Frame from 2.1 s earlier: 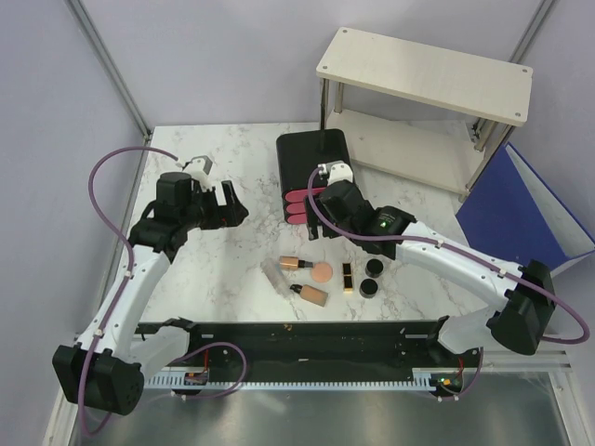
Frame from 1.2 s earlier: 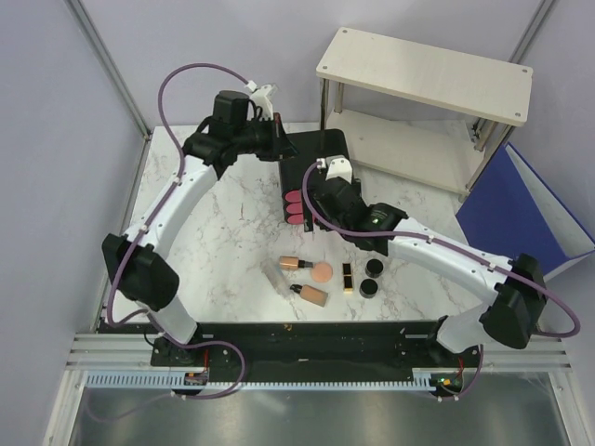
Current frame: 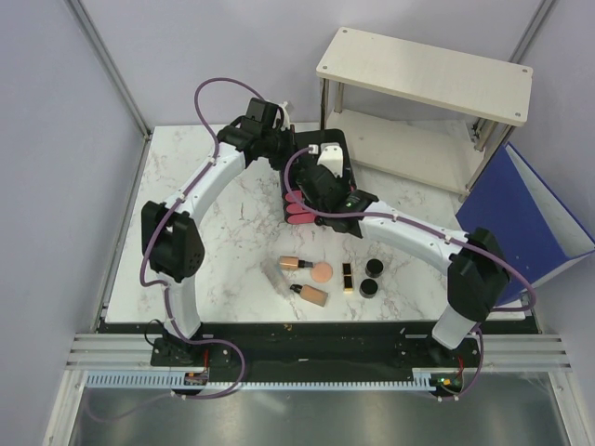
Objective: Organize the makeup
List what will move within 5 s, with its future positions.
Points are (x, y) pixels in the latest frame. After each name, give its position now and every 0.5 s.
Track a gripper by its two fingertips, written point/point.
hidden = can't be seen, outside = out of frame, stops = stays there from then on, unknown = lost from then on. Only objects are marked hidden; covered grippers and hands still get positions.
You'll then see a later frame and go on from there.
pink drawer with black knob: (315, 170) (315, 170) (318, 180) (324, 203) (328, 216) stops
clear plastic bottle: (276, 278) (276, 278) (276, 278) (276, 278) (276, 278) (276, 278) (276, 278) (276, 278) (269, 281) (261, 285) (250, 291)
robot's right gripper: (313, 192)/(337, 191) (316, 197)/(327, 196) (317, 201)/(327, 200) (334, 235)/(343, 234) (335, 247)/(343, 246) (332, 248)/(341, 246) (322, 252)/(346, 246) (321, 275)/(345, 264) (308, 313)/(327, 294) (305, 303)/(322, 287) (301, 308)/(317, 291)

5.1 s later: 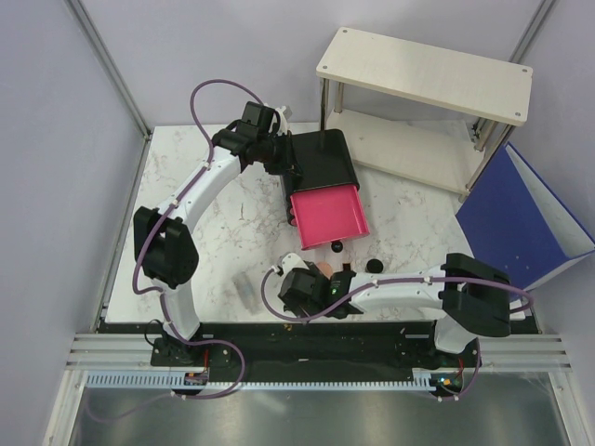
clear plastic bottle: (247, 293) (240, 295) (236, 297) stops
robot's right gripper: (301, 310)/(317, 292) (294, 297)/(312, 279) (294, 252)/(317, 237) (321, 218)/(346, 209) (317, 226)/(340, 216) (318, 226)/(340, 216) (319, 224)/(348, 212) (296, 231)/(325, 212) (253, 285)/(274, 262) (222, 300)/(241, 279) (235, 302)/(239, 298)

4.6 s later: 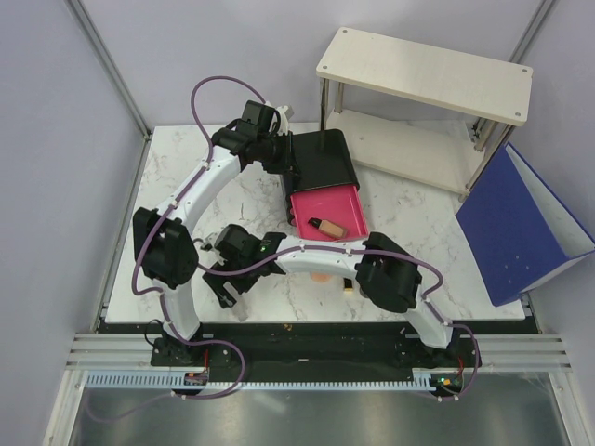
clear plastic bottle: (234, 298) (232, 298) hidden hidden (330, 198) hidden hidden hidden hidden (331, 214) (331, 214)
robot's right gripper: (224, 305)/(242, 284) (236, 301)/(240, 296) (253, 274)/(260, 265) (301, 229)/(309, 219) (339, 206)/(347, 198) (333, 214)/(339, 206) (329, 215)/(337, 206) (325, 217)/(339, 200) (298, 207)/(317, 185) (272, 281)/(280, 257) (267, 272)/(276, 250)

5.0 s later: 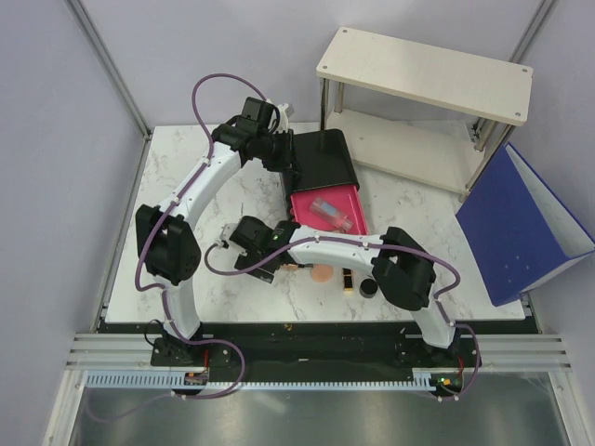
clear plastic bottle: (331, 214) (331, 214) (331, 214) (331, 214) hidden (331, 214) (328, 218) (325, 222) stops
tan foundation bottle with black cap: (296, 264) (296, 265) (292, 270) (289, 268) hidden hidden hidden hidden (348, 210) stops
robot's right gripper: (267, 272)/(276, 249) (285, 271)/(293, 250) (286, 272)/(287, 267) (276, 282)/(280, 272) (299, 235)/(306, 224) (339, 196)/(347, 189) (339, 206)/(347, 199) (331, 206)/(349, 192) (344, 188)/(366, 180) (354, 254)/(371, 250) (340, 266)/(356, 263)

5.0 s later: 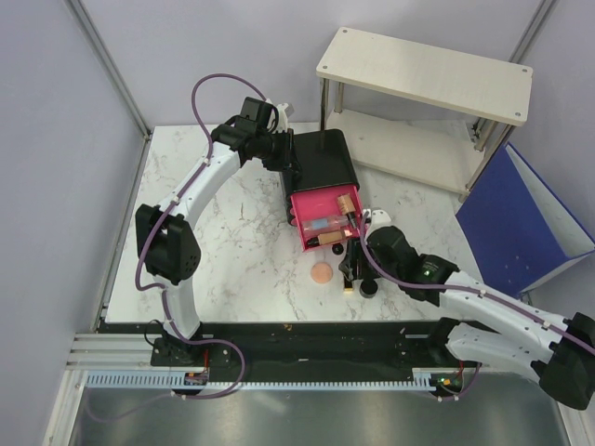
pink drawer with black knob: (329, 218) (329, 218) (329, 218) (328, 214) (324, 198) (320, 180) (318, 171) (318, 173) (319, 176) (318, 172) (318, 171)
beige foundation tube with black cap: (325, 239) (325, 239) (325, 239) (325, 233) (321, 214) hidden hidden hidden hidden hidden hidden
clear plastic bottle: (324, 224) (324, 224) (324, 224) (324, 218) (320, 200) hidden hidden hidden hidden hidden hidden
robot's right gripper: (340, 266)/(356, 262) (333, 256)/(345, 254) (331, 250)/(341, 248) (333, 249)/(342, 247) (328, 227)/(337, 225) (320, 208)/(329, 206) (317, 199)/(327, 197) (309, 205)/(329, 200) (315, 219)/(334, 216) (306, 210)/(325, 207) (306, 212)/(327, 209)

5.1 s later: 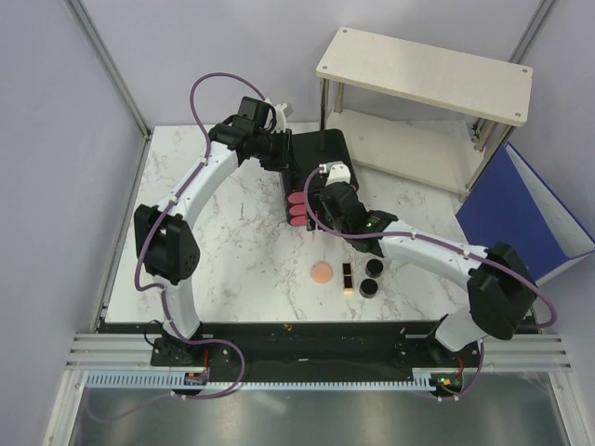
robot's left gripper: (293, 172)/(298, 172) (293, 172)/(298, 172) (293, 172)/(298, 172) (287, 173)/(292, 173) (271, 207)/(276, 208) (252, 183)/(259, 183) (284, 167)/(284, 167) (312, 173)/(312, 173) stops
robot's right gripper: (307, 215)/(330, 210) (321, 235)/(343, 235) (314, 215)/(325, 224) (320, 214)/(325, 221) (322, 214)/(328, 222) (320, 208)/(326, 216) (320, 208)/(326, 216) (322, 209)/(327, 216) (322, 208)/(327, 215) (321, 206)/(324, 211) (323, 227)/(325, 232)

